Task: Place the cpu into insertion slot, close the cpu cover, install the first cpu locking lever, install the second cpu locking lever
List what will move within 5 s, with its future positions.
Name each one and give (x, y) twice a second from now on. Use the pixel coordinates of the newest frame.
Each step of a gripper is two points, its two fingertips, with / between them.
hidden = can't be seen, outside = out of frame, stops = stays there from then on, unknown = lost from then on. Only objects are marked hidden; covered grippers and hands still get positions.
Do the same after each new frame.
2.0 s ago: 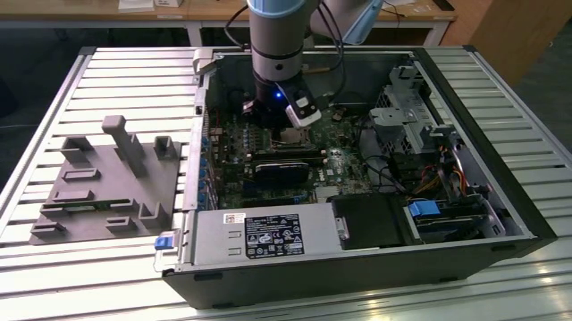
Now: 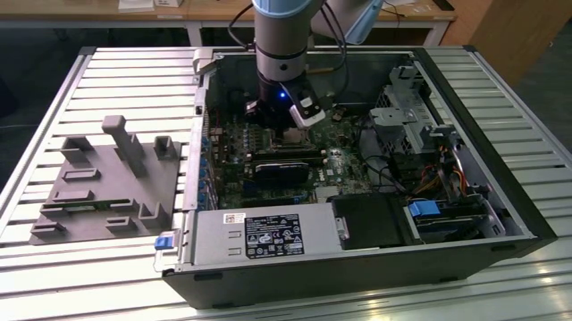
gripper: (280, 141)/(279, 141) (280, 138)/(280, 138) (281, 138)/(281, 138) (286, 138)/(286, 138) (289, 137)/(289, 137) (290, 137)/(290, 137) (290, 135)/(290, 135) (290, 132)/(290, 132) (291, 129)/(290, 129) stops

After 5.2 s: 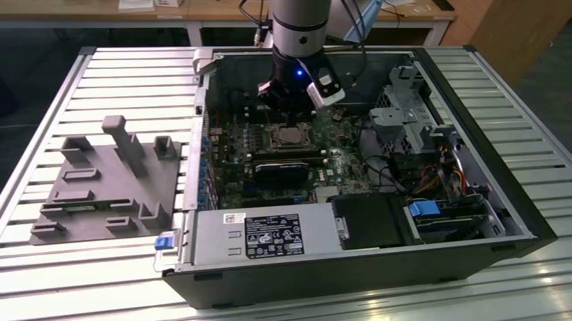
gripper: (291, 127)/(291, 127) (291, 127)/(291, 127) (291, 126)/(291, 126) (291, 124)/(291, 124) (290, 124)/(290, 124) (287, 125)/(287, 125) (283, 125)/(283, 125) (280, 125)/(280, 125) (276, 125)/(276, 125) (274, 125)/(273, 125) (270, 125)/(270, 125)

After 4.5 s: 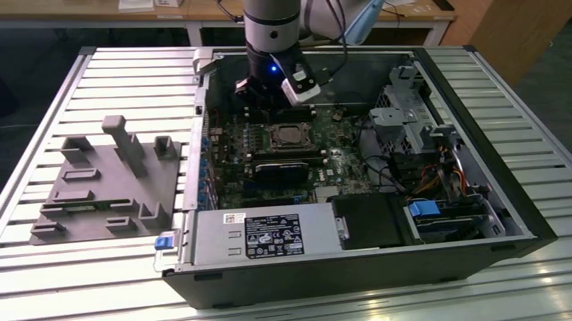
gripper: (274, 125)/(273, 125) (270, 125)/(270, 125) (268, 124)/(268, 124) (266, 123)/(266, 123) (264, 120)/(264, 120) (263, 117)/(263, 117) (261, 115)/(261, 115) (259, 113)/(259, 113) stops

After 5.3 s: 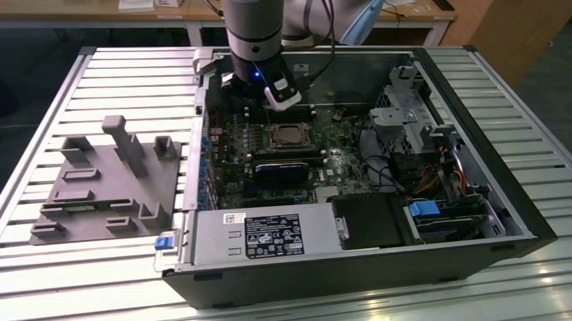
second metal cpu locking lever: (266, 115) (269, 114) (275, 114) (282, 115) (285, 117) stops
gripper: (260, 110)/(260, 110) (264, 110)/(264, 110) (269, 110)/(269, 110) (274, 110)/(274, 110) (280, 110)/(280, 110) (283, 110)/(282, 110) (284, 110)/(284, 110) (288, 110)/(288, 110) (290, 111)/(290, 111) (290, 113)/(290, 113) (290, 116)/(290, 116)

